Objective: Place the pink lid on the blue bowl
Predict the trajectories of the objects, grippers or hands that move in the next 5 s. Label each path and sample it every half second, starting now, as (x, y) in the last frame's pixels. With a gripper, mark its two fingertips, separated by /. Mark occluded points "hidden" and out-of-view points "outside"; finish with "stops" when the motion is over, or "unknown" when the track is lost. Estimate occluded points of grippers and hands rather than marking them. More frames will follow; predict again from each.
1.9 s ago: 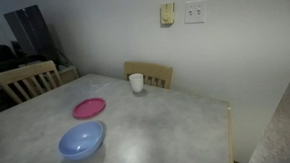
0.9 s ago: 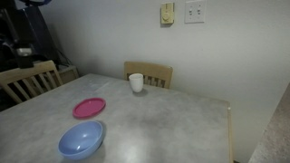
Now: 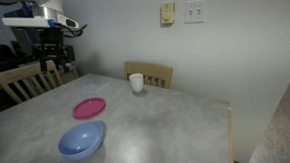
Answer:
gripper: (67, 72)/(46, 71) (69, 76)/(50, 74) (70, 75)/(57, 70) (73, 86)/(66, 79) (73, 97)/(70, 91) (80, 98)/(74, 91) (82, 101)/(78, 96) (87, 99)/(82, 97) (92, 103)/(87, 101) (91, 102)/(87, 101) (91, 102)/(90, 101)

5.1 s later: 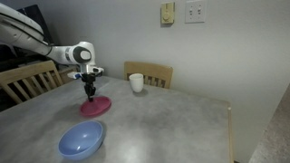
pink lid: (96, 106) (86, 104) (77, 102) (70, 103) (68, 110) (69, 115) (82, 120) (83, 121) (83, 122) (81, 128) (76, 139)
blue bowl: (81, 140) (81, 140) (81, 140) (81, 140) (81, 140) (81, 141) (82, 144) (82, 145) stops
gripper: (91, 101)/(90, 101) (90, 101)/(89, 101) (77, 98)/(77, 98) (73, 96)/(73, 96) (74, 102)/(74, 103) (76, 107)/(77, 108) (85, 110)/(85, 110) (85, 106)/(85, 105) (84, 106)/(84, 106) (81, 114)/(81, 114) (77, 124)/(77, 124)

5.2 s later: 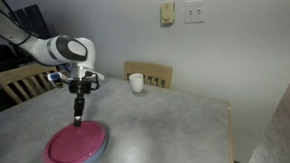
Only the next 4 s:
pink lid: (75, 143) (81, 141) (81, 140) (80, 140) (78, 141) stops
gripper: (77, 126)/(77, 126) (82, 125)/(82, 125) (84, 122)/(83, 122) (81, 123)/(80, 123) (79, 124)/(79, 124) (79, 127)/(79, 126) (79, 125)/(79, 124) (75, 115)/(76, 114) (66, 97)/(68, 98)

